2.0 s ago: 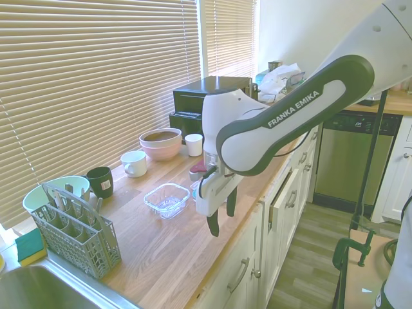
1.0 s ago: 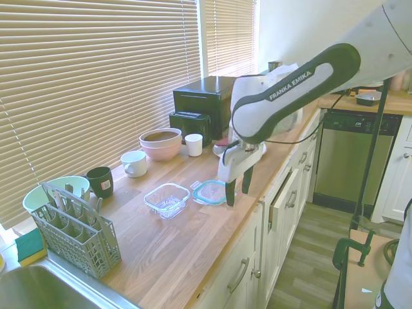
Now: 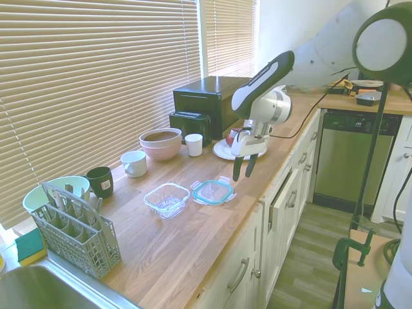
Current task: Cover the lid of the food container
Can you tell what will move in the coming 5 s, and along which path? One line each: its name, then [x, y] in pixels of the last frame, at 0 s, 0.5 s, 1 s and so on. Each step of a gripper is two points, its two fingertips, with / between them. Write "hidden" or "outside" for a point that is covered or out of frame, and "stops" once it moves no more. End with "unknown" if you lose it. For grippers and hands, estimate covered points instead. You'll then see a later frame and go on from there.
clear lid with teal rim: [213, 192] [213, 192] [213, 192] [213, 193] [212, 193] [210, 196] [209, 198] [208, 200] [210, 197] [215, 187] [216, 176]
gripper: [246, 177]/[235, 181] [233, 179]/[222, 182] [224, 181]/[214, 183] [223, 181]/[213, 184] [222, 182]/[211, 185] [221, 185]/[213, 186] [219, 188]/[215, 189] [217, 189]/[217, 189] [220, 185]/[220, 185] [223, 168]/[223, 168] [219, 156]/[219, 156]

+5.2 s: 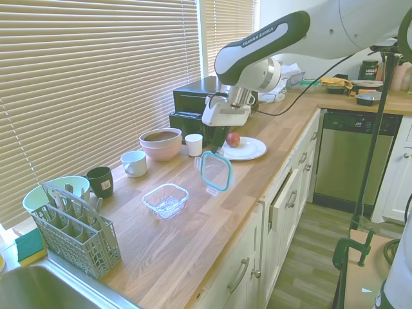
clear lid with teal rim: [216, 171] [203, 161] [192, 161] [194, 164] [186, 165] [181, 166] [184, 165] [188, 165] [185, 168] [181, 169] [172, 176]
gripper: [215, 151]/[215, 151] [203, 140]/[203, 140] [191, 140]/[191, 140] [192, 143]/[192, 143] [184, 146]/[184, 146] [174, 149]/[174, 149] [182, 142]/[182, 142] [185, 144]/[185, 144] [183, 148]/[183, 148] [174, 150]/[174, 150] [160, 162]/[160, 162]

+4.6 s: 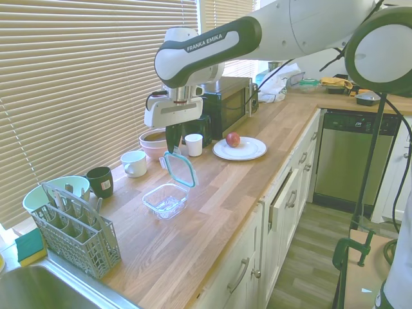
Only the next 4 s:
clear lid with teal rim: [180, 169] [171, 177] [169, 183] [169, 188] [169, 191] [168, 191] [166, 190] [168, 189] [170, 188]
clear glass food container: [165, 201] [165, 201] [165, 201] [167, 200] [168, 199] [168, 197] [166, 196] [168, 195] [170, 193]
gripper: [171, 150]/[171, 150] [158, 164]/[158, 164] [150, 176]/[150, 176] [149, 190]/[149, 190] [150, 197]/[150, 197] [148, 195]/[148, 195] [146, 193]/[146, 193] [149, 194]/[147, 195] [154, 190]/[144, 196]

